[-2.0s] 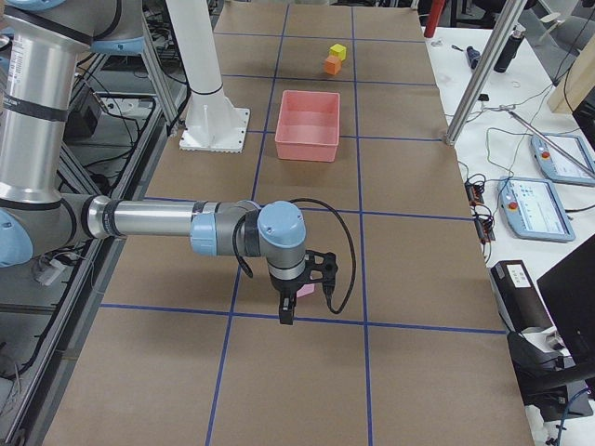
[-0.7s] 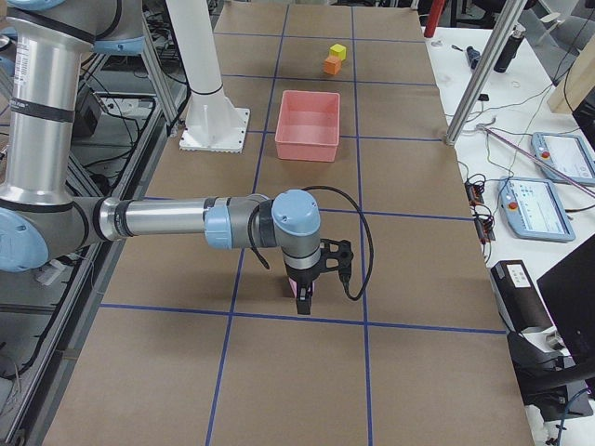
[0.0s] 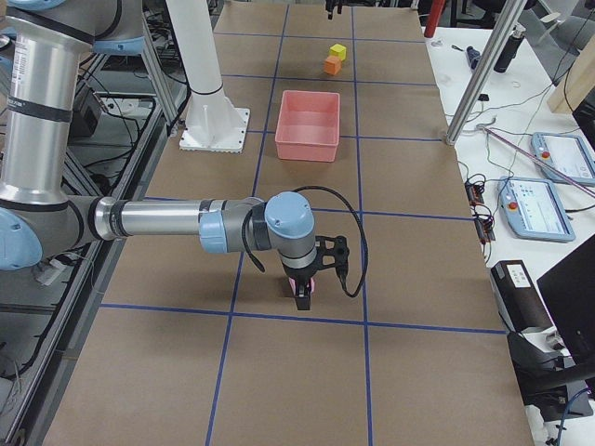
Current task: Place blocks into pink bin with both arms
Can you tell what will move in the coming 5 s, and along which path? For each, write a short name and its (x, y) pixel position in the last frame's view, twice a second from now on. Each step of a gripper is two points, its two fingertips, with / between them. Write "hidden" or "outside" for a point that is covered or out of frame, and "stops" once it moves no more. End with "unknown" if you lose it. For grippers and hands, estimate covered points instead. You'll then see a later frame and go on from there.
yellow block: (338, 52) (338, 52) (338, 52) (338, 52) (339, 53) (340, 56) (341, 58) (336, 69) (316, 99) (303, 120) (303, 121)
robot's left gripper: (337, 17)/(328, 22) (336, 36)/(328, 42) (335, 44)/(327, 51) (338, 48)/(330, 54) (339, 51)/(331, 57) (341, 51)/(335, 55) (350, 40)/(346, 43) (333, 70)/(332, 73) (314, 95)/(312, 100) (311, 92)/(309, 98) (309, 88)/(307, 94)
robot's right gripper: (307, 270)/(307, 304) (306, 271)/(306, 304) (306, 271)/(306, 304) (306, 271)/(306, 304) (305, 272)/(305, 305) (305, 272)/(305, 305) (305, 271)/(305, 304) (305, 270)/(305, 303) (305, 269)/(305, 302) (306, 264)/(306, 296) (309, 247)/(312, 276)

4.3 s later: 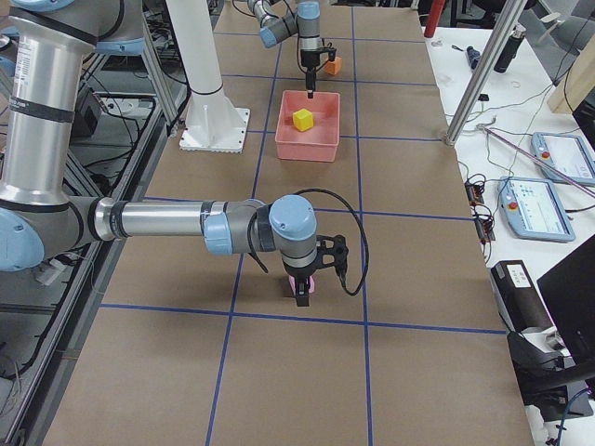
pink block: (301, 283) (301, 283) (301, 283) (301, 283) (301, 283) (301, 283) (305, 263) (309, 242) (312, 217) (312, 185) (312, 153)
robot's left gripper: (312, 94)/(309, 101) (310, 88)/(307, 94) (309, 88)/(307, 94) (309, 88)/(307, 94) (309, 88)/(307, 94) (309, 88)/(306, 94) (310, 84)/(308, 90) (322, 58)/(317, 64) (328, 48)/(319, 55) stops
robot's right gripper: (305, 266)/(305, 299) (309, 252)/(311, 282) (305, 248)/(312, 274) (303, 260)/(309, 286) (299, 267)/(305, 293) (296, 269)/(302, 294) (295, 271)/(301, 290) (302, 243)/(305, 260) (310, 207)/(310, 225) (309, 178)/(306, 194) (311, 147)/(308, 163)

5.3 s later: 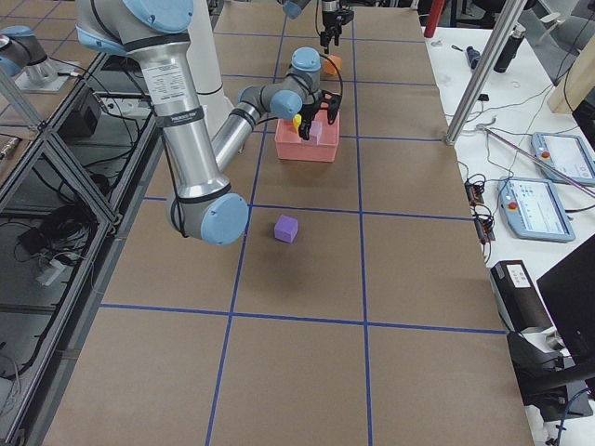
pink block: (312, 132) (305, 136) (298, 140) (293, 143) stops
robot's left gripper: (334, 49)/(325, 56) (338, 49)/(329, 57) (340, 51)/(331, 59) (341, 53)/(333, 61) (341, 55)/(334, 64) (338, 58)/(330, 66) (335, 62)/(328, 70) (336, 64)/(329, 72) (334, 66)/(329, 71) (332, 60)/(327, 65) (323, 73)/(319, 77)
robot's right gripper: (311, 129)/(306, 142) (307, 115)/(302, 125) (309, 110)/(301, 125) (315, 112)/(309, 128) (316, 115)/(309, 131) (316, 116)/(309, 132) (316, 120)/(311, 136) (326, 126)/(323, 143) (331, 151)/(332, 169) (324, 186)/(327, 206) (320, 200)/(322, 222)

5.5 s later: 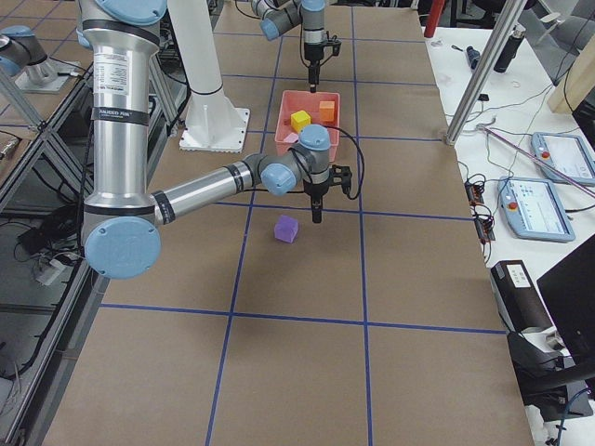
purple block: (286, 229) (286, 229) (286, 229) (286, 229) (286, 229) (288, 225) (297, 211) (305, 196) (311, 179) (318, 162) (324, 145)
robot's left gripper: (315, 87)/(312, 95) (313, 90)/(311, 98) (313, 91)/(311, 99) (312, 91)/(310, 99) (312, 92)/(310, 100) (312, 93)/(310, 101) (315, 87)/(311, 95) (323, 63)/(316, 70) (332, 41)/(322, 48) (335, 33)/(324, 40) (336, 32)/(325, 40)
robot's right gripper: (317, 201)/(317, 222) (305, 201)/(299, 222) (294, 211)/(285, 231) (290, 211)/(280, 230) (288, 213)/(279, 232) (288, 217)/(280, 235) (290, 218)/(284, 230) (305, 190)/(299, 203) (318, 135)/(314, 149) (316, 106)/(311, 119) (315, 110)/(309, 127)

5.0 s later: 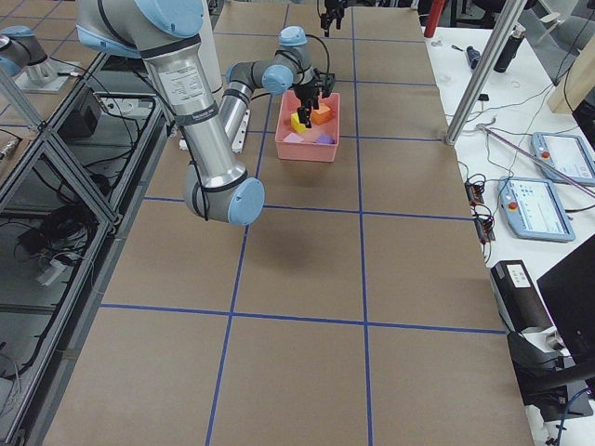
robot's left gripper: (336, 32)/(326, 39) (339, 17)/(331, 26) outside/(333, 9) outside/(327, 4) outside stops
robot's right gripper: (316, 111)/(309, 128) (331, 128)/(328, 145) (344, 179)/(349, 199) (341, 246)/(351, 275) (327, 275)/(333, 306) (325, 279)/(328, 310) (323, 280)/(326, 311) stops

